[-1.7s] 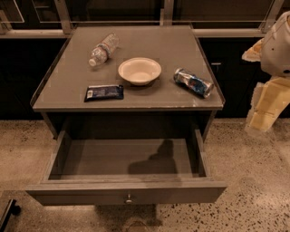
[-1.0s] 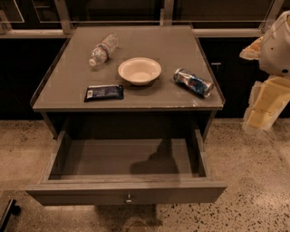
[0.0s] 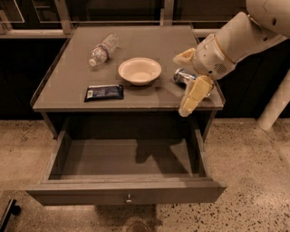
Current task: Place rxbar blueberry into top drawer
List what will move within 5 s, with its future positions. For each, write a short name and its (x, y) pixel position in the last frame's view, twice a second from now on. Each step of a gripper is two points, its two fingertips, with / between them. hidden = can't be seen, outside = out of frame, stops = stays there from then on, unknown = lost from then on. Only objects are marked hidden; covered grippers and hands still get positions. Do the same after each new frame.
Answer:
robot gripper: (174, 60)/(183, 114) (172, 56)/(180, 111) (154, 46)/(166, 103) (129, 44)/(146, 99) (116, 47)/(135, 99) (108, 53)/(129, 102) (101, 59)/(123, 104) (105, 61)/(124, 103) (104, 65)/(121, 104) (100, 69)/(117, 107) (98, 74)/(115, 111)

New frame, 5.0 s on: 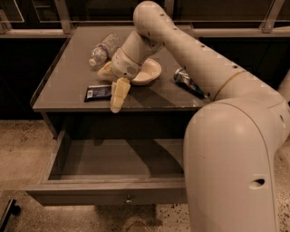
dark blue rxbar blueberry bar: (104, 93) (104, 93) (106, 94) (109, 97) (111, 97) (116, 100) (133, 115) (150, 132) (153, 144) (148, 147) (147, 150)
robot gripper: (98, 74)/(115, 111) (98, 80)/(111, 109) (99, 85)/(107, 106) (99, 89)/(106, 105) (101, 89)/(108, 105) (107, 90)/(113, 108) (124, 105)/(128, 123) (141, 121)/(141, 140) (146, 132)/(145, 149) (143, 136)/(141, 151) (143, 139)/(140, 153)

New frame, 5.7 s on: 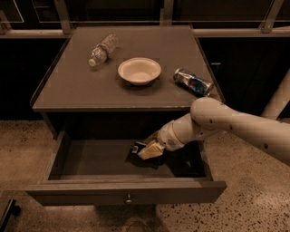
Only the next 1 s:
dark blue rxbar blueberry bar: (147, 153) (147, 155) (144, 160)

